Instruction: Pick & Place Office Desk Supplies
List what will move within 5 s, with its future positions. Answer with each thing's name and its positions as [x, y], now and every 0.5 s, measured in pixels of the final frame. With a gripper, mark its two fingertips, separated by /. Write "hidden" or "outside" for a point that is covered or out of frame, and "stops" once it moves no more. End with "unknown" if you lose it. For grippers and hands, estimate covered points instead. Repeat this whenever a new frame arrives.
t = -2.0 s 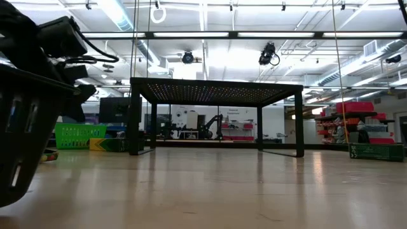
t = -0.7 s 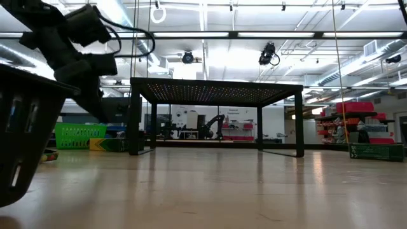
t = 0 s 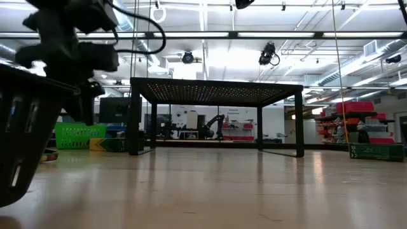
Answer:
yellow and green crayon box: [116, 145] [116, 145] [116, 145] [115, 145] [108, 147] [106, 147] [106, 147] [102, 148] [95, 149] stops
black perforated metal stand: [216, 108] [218, 108] [220, 108] [222, 108] stops
robot's left gripper: [92, 125]/[82, 121] [60, 109]/[38, 102] [108, 128]/[99, 137] [115, 142]/[105, 150] [104, 135]/[86, 136] [115, 106]/[95, 102] [97, 133]/[85, 137] [93, 139]/[74, 135] [139, 98]/[120, 85] [79, 131]/[56, 130] [94, 128]/[88, 132]

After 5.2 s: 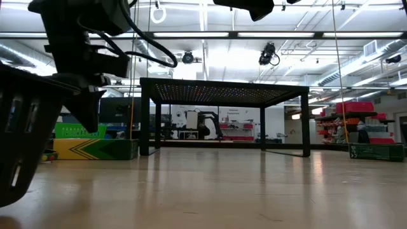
yellow and green crayon box: [95, 149] [111, 151] [125, 153] [131, 154] [132, 154] [136, 154] [151, 155] [157, 155] [181, 154] stops
robot's left gripper: [96, 130]/[95, 131] [80, 149]/[80, 149] [103, 141]/[103, 141] [138, 121]/[138, 121] [68, 142]/[68, 142] [101, 150]/[101, 150] [115, 130]/[115, 130] [115, 158]/[115, 158] [154, 138]/[154, 137] [157, 138]/[157, 138] [159, 138]/[159, 138]
robot's right gripper: outside outside outside/[225, 7] [254, 59]/[236, 66] [251, 74]/[238, 79] [266, 97]/[249, 95] [270, 159]/[252, 146] [249, 145]/[234, 129] [232, 149]/[221, 130] [215, 158]/[208, 131] [234, 177]/[221, 148]

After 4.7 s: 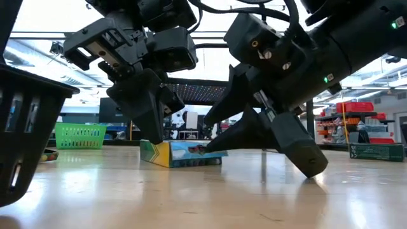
yellow and green crayon box: [182, 154] [183, 154] [183, 154] [177, 154] [171, 155] [173, 155] [174, 155] stops
robot's left gripper: [159, 137]/[159, 137] [170, 134]/[170, 134] [177, 138]/[177, 138] [180, 143]/[180, 143] [180, 143]/[180, 143] [177, 143]/[177, 143] [179, 143]/[179, 143] [179, 143]/[179, 143] [183, 141]/[183, 141] stops
robot's right gripper: [217, 160]/[210, 134] [241, 182]/[227, 153] [232, 175]/[224, 149] [229, 166]/[223, 147] [230, 174]/[228, 168] [237, 185]/[232, 166] [237, 193]/[229, 168] [200, 187]/[199, 163] [202, 191]/[205, 169] [207, 181]/[206, 155] [221, 190]/[221, 166]

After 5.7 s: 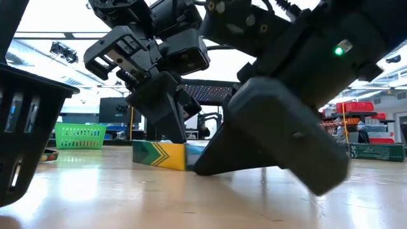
yellow and green crayon box: [179, 155] [181, 155] [182, 155] [182, 155] [182, 155] [182, 155] [182, 155] [179, 154] [185, 152] [187, 150] [187, 139]
robot's left gripper: [183, 140]/[183, 140] [187, 138]/[187, 138] [187, 138]/[187, 138] [186, 138]/[186, 138] [185, 135]/[185, 135] [166, 36]/[165, 36] outside outside stops
robot's right gripper: [206, 182]/[212, 163] [220, 176]/[229, 161] [212, 163]/[223, 151] [245, 163]/[252, 149] [236, 166]/[242, 151] [228, 171]/[230, 155] [215, 176]/[213, 158] [208, 177]/[204, 158] [197, 167]/[196, 162] [194, 152]/[194, 152] [184, 118]/[184, 118]

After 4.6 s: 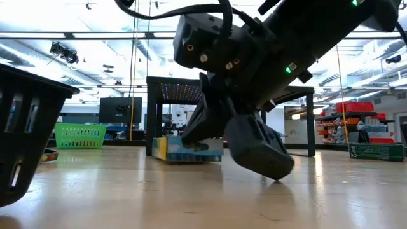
yellow and green crayon box: [187, 149] [187, 136] [159, 89] [131, 41] [91, 9] hidden hidden hidden hidden hidden hidden
black plastic basket: [29, 130] [29, 130] [29, 130] [29, 130] [29, 130] [31, 131] [35, 131] stops
robot's right gripper: [190, 143]/[190, 143] [185, 110]/[185, 110] [167, 67]/[167, 67] outside outside outside outside outside outside [133, 95]/[133, 95] [94, 101]/[94, 100]

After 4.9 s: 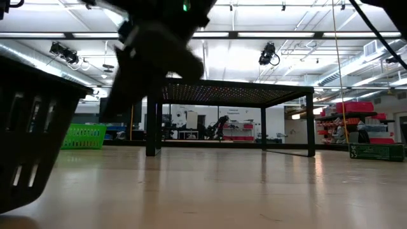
robot's right gripper: [109, 114]/[109, 113] [103, 104]/[107, 101] [86, 71]/[91, 71] outside outside outside outside outside outside outside outside

